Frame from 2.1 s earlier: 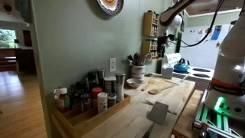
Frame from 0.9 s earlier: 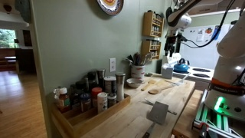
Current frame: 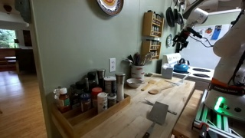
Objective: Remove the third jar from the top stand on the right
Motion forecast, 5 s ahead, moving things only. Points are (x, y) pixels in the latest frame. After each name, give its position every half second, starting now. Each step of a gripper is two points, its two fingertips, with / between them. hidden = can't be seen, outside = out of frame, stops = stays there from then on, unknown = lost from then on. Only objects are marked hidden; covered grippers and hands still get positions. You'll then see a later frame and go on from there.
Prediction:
gripper: (180, 51)/(173, 47) (175, 51)/(168, 46) (168, 50)/(162, 45) (166, 46)/(162, 40) (165, 46)/(161, 40) (162, 44)/(158, 38) (160, 45)/(156, 39) (160, 46)/(156, 41) stops

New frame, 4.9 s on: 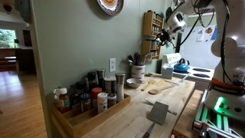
gripper: (158, 46)/(155, 40) (158, 46)/(155, 41) (160, 46)/(156, 41) (161, 46)/(156, 41) (161, 46)/(157, 41) (162, 47)/(157, 41) (162, 47)/(158, 42) (165, 43)/(160, 37) (165, 40)/(160, 36) (163, 40)/(158, 37) (165, 42)/(160, 40)

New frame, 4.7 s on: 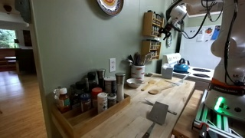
gripper: (163, 40)/(158, 37) (165, 42)/(160, 41) (163, 41)/(159, 41) (161, 42)/(157, 42) (161, 42)/(157, 41) (159, 41)/(155, 41) (158, 42)/(155, 41) (157, 42)/(155, 42) (157, 41)/(155, 41) (158, 39)/(156, 39) (161, 38)/(160, 38)

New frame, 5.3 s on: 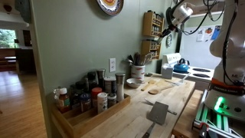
glass spice jar with black lid: (160, 39) (161, 43) (163, 46) (161, 56) (161, 66) (161, 72) (161, 73) (160, 74) (159, 76) (158, 77) (158, 78)
gripper: (162, 38)/(160, 37) (163, 39)/(162, 39) (163, 45)/(163, 46) (162, 54)/(160, 55) (162, 63)/(160, 64) (163, 70)/(160, 70) (163, 69)/(159, 70) (161, 70)/(158, 71) (161, 72)/(158, 73) (160, 73)/(157, 74) (159, 74)/(156, 75)

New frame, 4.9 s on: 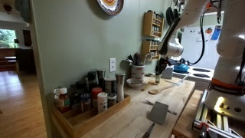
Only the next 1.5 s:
gripper: (159, 74)/(156, 75) (160, 75)/(157, 76) (162, 74)/(158, 76) (167, 72)/(163, 72)

